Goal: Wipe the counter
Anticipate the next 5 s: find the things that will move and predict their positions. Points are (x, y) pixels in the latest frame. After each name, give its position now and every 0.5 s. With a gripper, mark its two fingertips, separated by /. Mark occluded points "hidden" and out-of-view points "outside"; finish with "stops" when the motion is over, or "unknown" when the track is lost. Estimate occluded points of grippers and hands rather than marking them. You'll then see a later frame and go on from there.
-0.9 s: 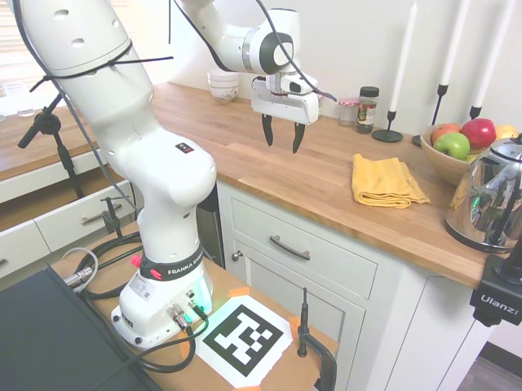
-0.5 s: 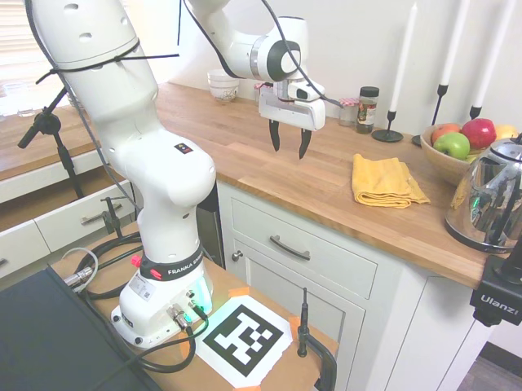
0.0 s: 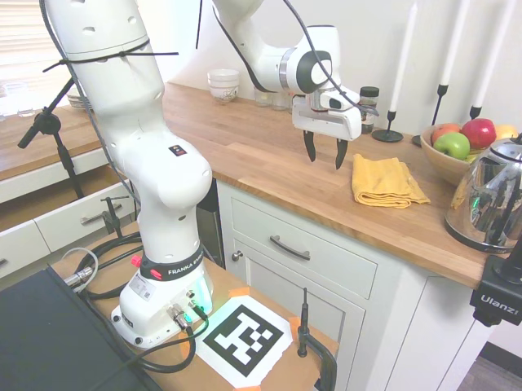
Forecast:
yellow folded cloth: (386, 182) (386, 182) (386, 182) (386, 182) (386, 182) (386, 182) (385, 181) (366, 171) (335, 157) (315, 149) (302, 145)
gripper: (338, 164)/(315, 157) (377, 170)/(352, 162) (397, 178)/(370, 169) (398, 191)/(372, 180) (396, 193)/(371, 180) (389, 190)/(373, 181) (382, 186)/(378, 184) (376, 181)/(376, 181) (336, 159)/(335, 159) (302, 147)/(302, 147) (270, 141)/(270, 140)

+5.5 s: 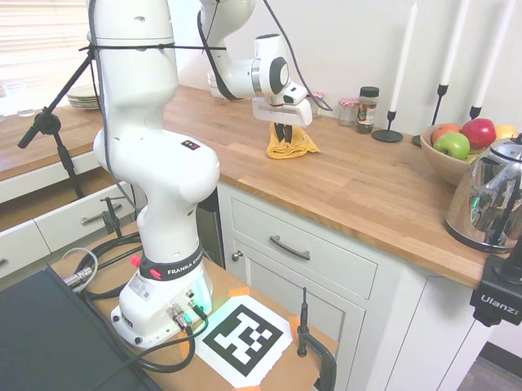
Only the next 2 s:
yellow folded cloth: (290, 142) (342, 156) (374, 168) (376, 170) (377, 171)
gripper: (288, 143)/(288, 143) (339, 158)/(338, 158) (370, 172)/(370, 172) (373, 173)/(373, 173) (380, 175)/(372, 171)

